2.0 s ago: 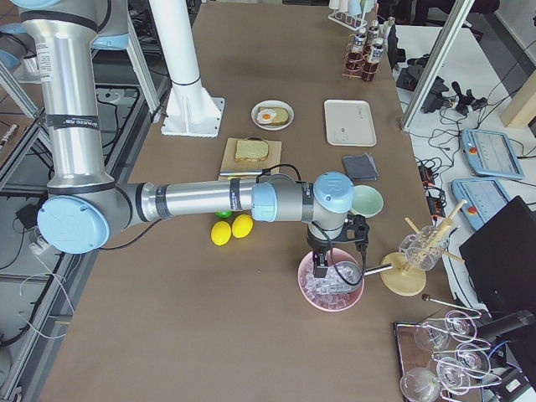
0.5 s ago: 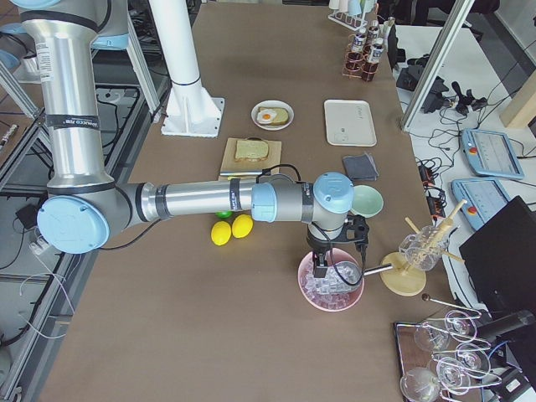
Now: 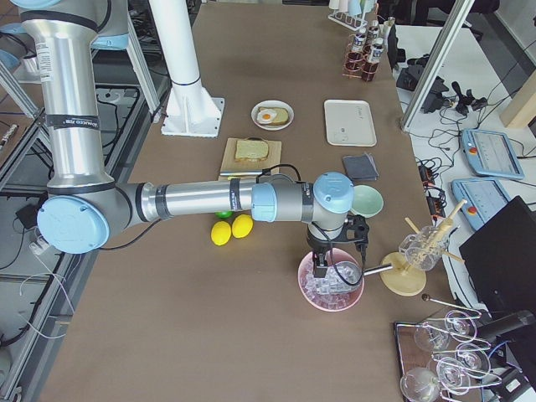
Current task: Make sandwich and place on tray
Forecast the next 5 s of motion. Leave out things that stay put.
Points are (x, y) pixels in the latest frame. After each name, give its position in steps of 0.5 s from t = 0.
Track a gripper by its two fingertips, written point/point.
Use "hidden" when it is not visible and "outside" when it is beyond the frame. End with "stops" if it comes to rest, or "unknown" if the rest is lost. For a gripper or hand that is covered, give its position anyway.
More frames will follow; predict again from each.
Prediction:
robot's left gripper: outside outside outside outside outside outside outside outside outside (303, 7)/(302, 9) (306, 18)/(305, 21)
robot's right gripper: (315, 243)/(316, 273) (315, 243)/(317, 272) (315, 243)/(317, 273) (316, 243)/(317, 273) (316, 243)/(317, 272) (315, 243)/(316, 272) (314, 242)/(315, 271) (315, 232)/(318, 261) (313, 204)/(320, 230) (313, 176)/(321, 200) (309, 156)/(313, 179)

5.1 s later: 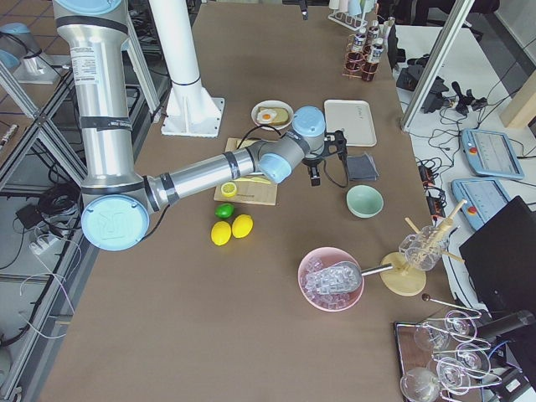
plain bread slice: (251, 150) (251, 150) (251, 150) (251, 150) (251, 150) (252, 149) (256, 146) (260, 142) (263, 137) (267, 126) (270, 115)
robot's left gripper: (306, 20)/(305, 23) (305, 24)/(305, 27) (305, 27)/(304, 30) (304, 28)/(304, 31) (304, 28)/(304, 31) (305, 28)/(304, 32) (306, 30)/(305, 33) (308, 31)/(307, 35) stops
robot's right gripper: (307, 151)/(309, 174) (289, 136)/(288, 157) (271, 134)/(270, 153) (256, 136)/(255, 155) (250, 143)/(249, 158) (249, 148)/(249, 163) (250, 152)/(249, 161) (254, 153)/(254, 155) (263, 142)/(262, 144) (269, 124)/(269, 125) (265, 108)/(265, 109)

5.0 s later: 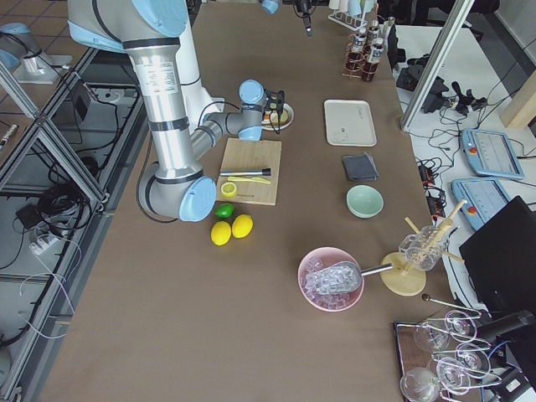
robot's left gripper: (309, 32)/(309, 36) (310, 33)/(309, 37) (310, 34)/(310, 38) (310, 34)/(310, 38) (310, 35)/(310, 38) (308, 45)/(309, 48) (299, 66)/(300, 68) (283, 82)/(284, 85) (277, 93)/(277, 96) (274, 99)/(274, 101) (274, 102)/(274, 103)
robot's right gripper: (265, 109)/(265, 110) (266, 106)/(266, 107) (270, 114)/(270, 114) (271, 114)/(271, 118) (275, 101)/(274, 117) (290, 102)/(287, 121) (306, 118)/(304, 138) (308, 136)/(307, 157) (309, 141)/(307, 162) stops

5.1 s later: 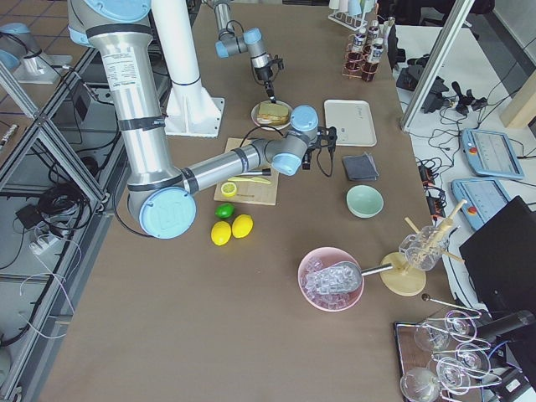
plain bread slice: (273, 111) (275, 109) (276, 108) (278, 107) (299, 106) (321, 104) (338, 104) (343, 109) (348, 114) stops
round white plate: (272, 115) (274, 114) (276, 113) (277, 112) (298, 110) (320, 109) (337, 109) (342, 114) (348, 119) stops
bread slice with fried egg: (272, 116) (274, 115) (276, 114) (277, 113) (298, 111) (320, 109) (337, 109) (342, 114) (347, 119) stops
robot's left gripper: (274, 102)/(274, 103) (274, 104)/(274, 104) (274, 103)/(274, 104) (277, 100)/(277, 100) (289, 95)/(289, 95) (307, 95)/(308, 95) (328, 101)/(329, 101) (335, 107)/(336, 107) (336, 108)/(337, 109) (336, 105)/(341, 107) (335, 98)/(343, 100)
robot's right gripper: (308, 144)/(307, 165) (308, 145)/(307, 166) (309, 145)/(307, 166) (310, 146)/(308, 167) (309, 151)/(308, 172) (308, 154)/(306, 176) stops

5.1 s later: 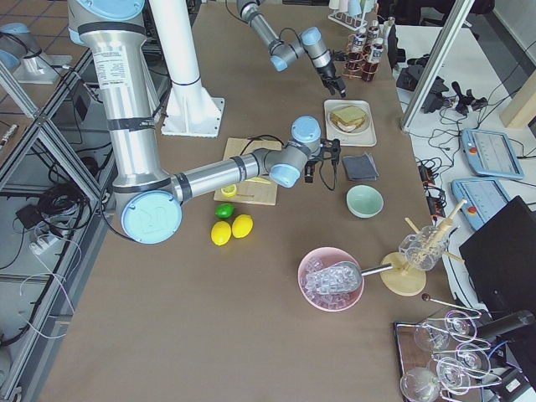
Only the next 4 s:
robot's left gripper: (334, 94)/(343, 97) (329, 62)/(336, 69) (328, 18)/(330, 29) outside outside outside stops
robot's right gripper: (312, 157)/(310, 178) (324, 175)/(323, 198) (333, 216)/(339, 240) (328, 252)/(335, 280) (312, 276)/(315, 309) (308, 281)/(311, 315) (310, 278)/(312, 311) (319, 269)/(320, 302) (325, 263)/(327, 296)

